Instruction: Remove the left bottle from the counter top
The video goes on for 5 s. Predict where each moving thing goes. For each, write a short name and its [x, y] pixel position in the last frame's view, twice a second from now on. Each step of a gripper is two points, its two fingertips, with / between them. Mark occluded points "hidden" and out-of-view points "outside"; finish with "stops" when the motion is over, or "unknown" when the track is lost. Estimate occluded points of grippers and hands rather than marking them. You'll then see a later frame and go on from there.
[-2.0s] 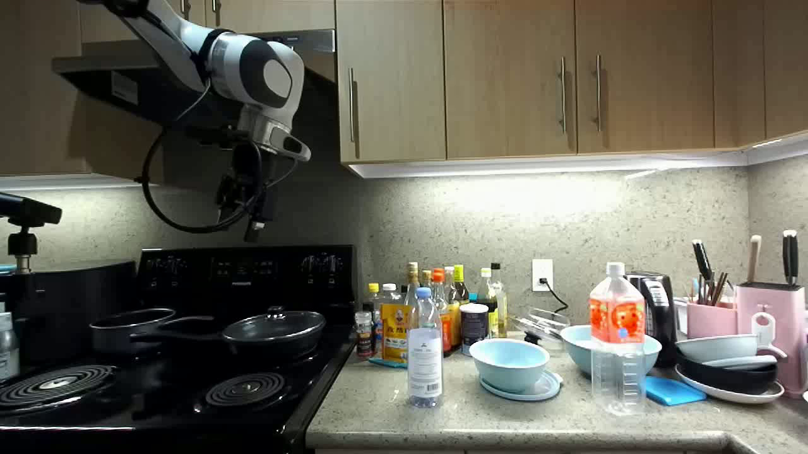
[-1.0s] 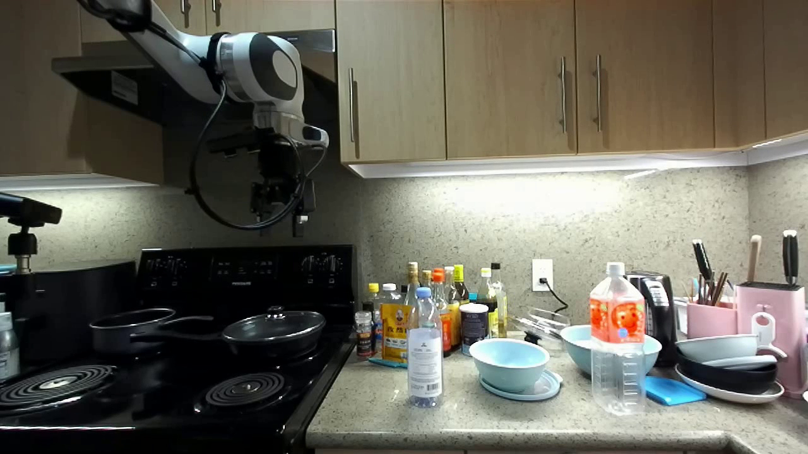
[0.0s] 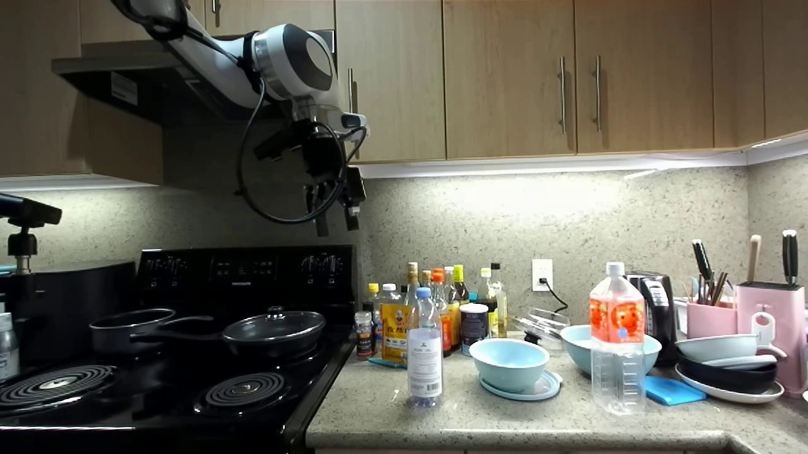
gripper: [353, 230]/[326, 236] [377, 240]/[350, 245] [416, 268]/[386, 270] [412, 273]/[382, 273] [383, 275]/[355, 268] [392, 278]/[364, 269] [415, 283]/[388, 270] [417, 284]/[390, 270] [447, 285]/[414, 277] [453, 285]/[419, 277] [475, 281]/[437, 272]

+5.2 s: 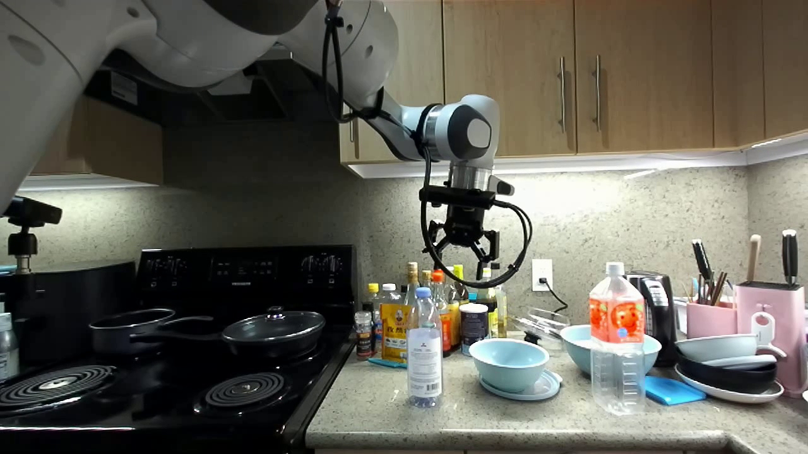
gripper: [477, 280]/[438, 271] [472, 286]/[434, 279] [460, 306]/[421, 302] [459, 308]/[420, 304] [437, 315]/[398, 307] [424, 318]/[387, 306] [427, 316]/[390, 305] [425, 320]/[388, 309] [431, 315]/[394, 306] [436, 307]/[400, 301] [435, 308]/[401, 302]

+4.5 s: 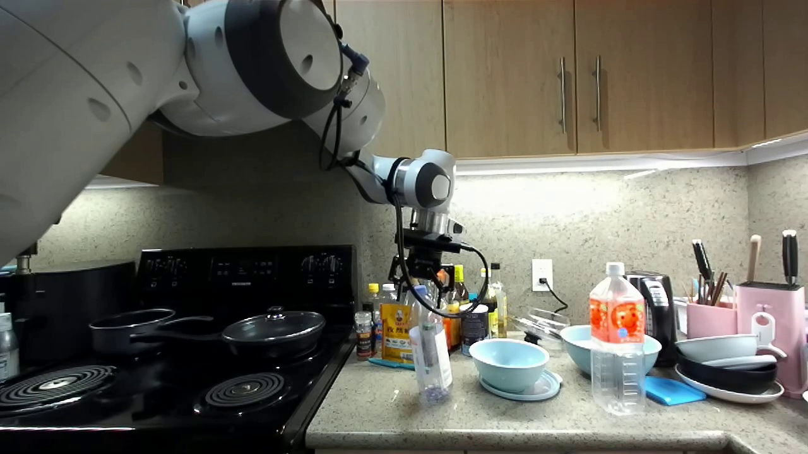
clear water bottle with blue cap: [429, 347] [425, 345] [422, 344] [416, 346] [403, 358] [397, 350] [396, 347] [420, 352] [427, 350] [429, 335] [430, 320]
gripper: [436, 307]/[400, 301] [434, 308]/[401, 303] [429, 308]/[411, 304] [428, 307]/[413, 304] [418, 313]/[403, 309] [414, 307]/[401, 302] [413, 305]/[401, 299] [433, 313]/[421, 308] [441, 311]/[429, 306] [435, 294]/[425, 290] [437, 285]/[426, 281]

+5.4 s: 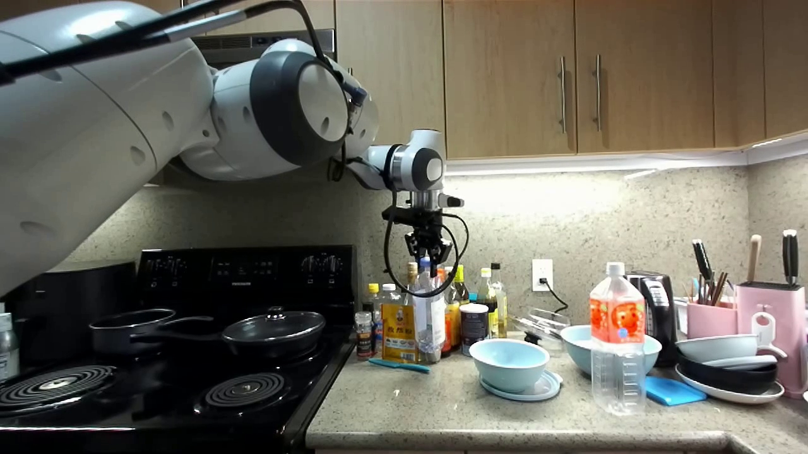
clear water bottle with blue cap: [428, 313] [434, 322] [426, 333] [440, 333] [466, 331] [478, 332] [489, 347] [498, 381] [504, 396] [504, 406] [498, 427]
gripper: [433, 276]/[422, 273] [449, 285]/[438, 282] [440, 295]/[430, 290] [443, 295]/[433, 290] [494, 282]/[481, 277] [499, 276]/[486, 270] [509, 298]/[496, 291] [525, 332]/[512, 323] [530, 341]/[518, 331] [530, 352]/[518, 341] [527, 386]/[518, 374]

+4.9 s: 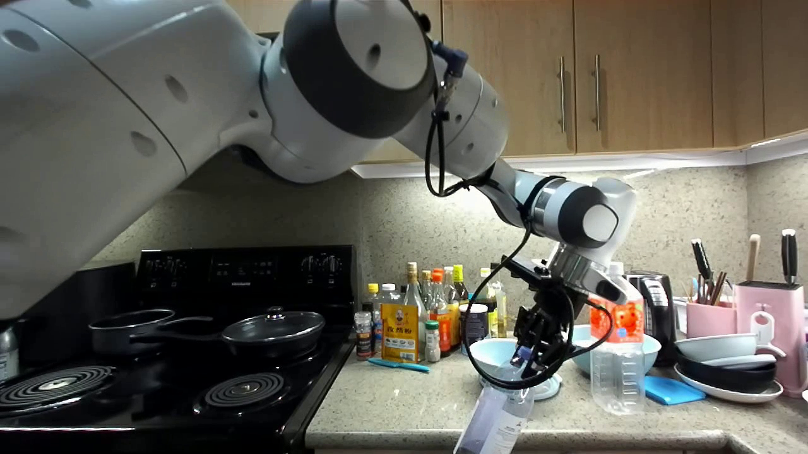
clear water bottle with blue cap: [497, 425] [501, 433] [501, 440] [496, 446] [490, 453] hidden hidden hidden hidden hidden hidden
gripper: [525, 381]/[516, 369] [529, 387]/[519, 375] [533, 408]/[524, 395] [533, 437]/[524, 423] [519, 427]/[511, 414] outside/[537, 444] outside outside outside outside outside

